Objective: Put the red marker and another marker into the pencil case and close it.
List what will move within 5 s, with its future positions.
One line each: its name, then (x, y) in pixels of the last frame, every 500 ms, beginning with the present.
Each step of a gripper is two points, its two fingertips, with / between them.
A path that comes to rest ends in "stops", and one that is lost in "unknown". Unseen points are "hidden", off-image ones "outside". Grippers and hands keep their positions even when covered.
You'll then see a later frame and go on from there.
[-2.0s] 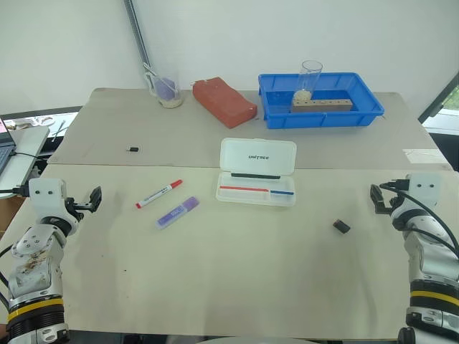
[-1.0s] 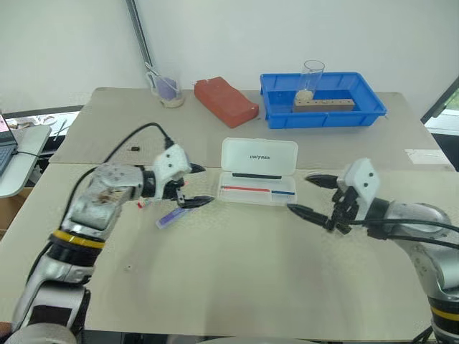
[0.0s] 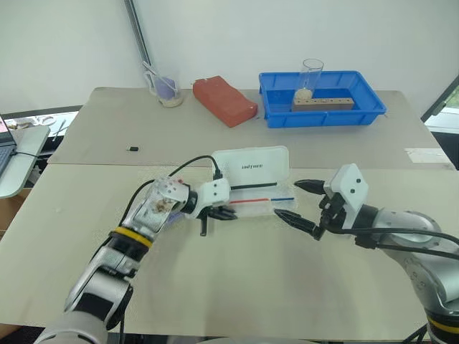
translucent white pencil case: (253, 183) (250, 194) stops
red and white marker: hidden (159, 194) (159, 194) (159, 194) (159, 193) (156, 189) (176, 188) (214, 197) (242, 202) (245, 200) (245, 200)
left gripper: (237, 218)/(235, 211) (237, 242)/(235, 222) (239, 250)/(236, 217) (218, 225)/(209, 196) (152, 201)/(133, 186) (146, 201)/(139, 195) (167, 200)/(162, 191) (208, 207)/(203, 189) (239, 212)/(234, 183) (181, 221)/(163, 201) (171, 216)/(162, 209)
right gripper: (274, 210)/(293, 183) (277, 218)/(294, 192) (277, 206)/(295, 181) (267, 202)/(283, 174) (233, 194)/(244, 160) (229, 199)/(239, 165) (242, 201)/(254, 169) (261, 205)/(276, 175) (276, 208)/(293, 181) (252, 210)/(263, 176) (248, 214)/(256, 179)

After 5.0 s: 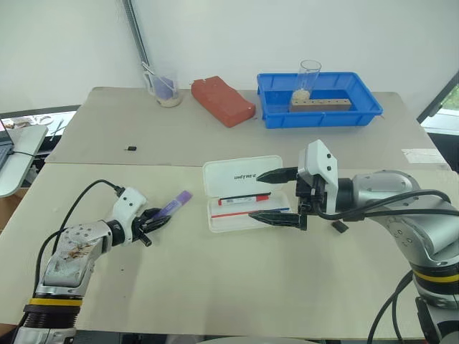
purple marker: (171, 208) (221, 210) (238, 216) (240, 221) stops
black eraser: (341, 226) (341, 226) (341, 226) (341, 226) (342, 226) (343, 224) (295, 210) (281, 212) stops
left gripper: (171, 216)/(162, 209) (214, 221)/(210, 206) (231, 224)/(228, 207) (244, 234)/(243, 200) (269, 244)/(274, 198) (271, 245)/(276, 197) (247, 239)/(245, 196) (228, 210)/(221, 177) (206, 159)/(192, 142) (207, 157)/(202, 154) (229, 161)/(225, 158)
right gripper: (248, 214)/(256, 179) (274, 221)/(285, 191) (284, 217)/(298, 188) (294, 218)/(309, 191) (328, 230)/(342, 211) (339, 228)/(346, 219) (292, 213)/(297, 208) (274, 207)/(281, 192) (270, 196)/(280, 168) (267, 175)/(288, 147) (274, 192)/(291, 161)

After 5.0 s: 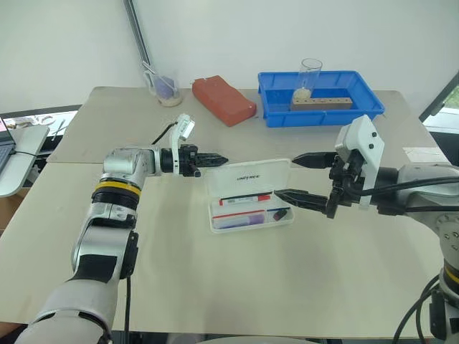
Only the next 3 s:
translucent white pencil case: (250, 196) (249, 193) (249, 193) (249, 193) (252, 201) (254, 212) (252, 211)
left gripper: (229, 161)/(225, 158) (245, 213)/(242, 208) (202, 134)/(196, 131) (212, 163)/(209, 160) (232, 175)/(228, 172) (243, 213)/(239, 205) (236, 206)/(230, 187)
right gripper: (274, 192)/(291, 161) (280, 201)/(296, 171) (273, 193)/(290, 161) (265, 199)/(278, 166) (271, 198)/(286, 165) (283, 224)/(297, 194) (285, 216)/(299, 188)

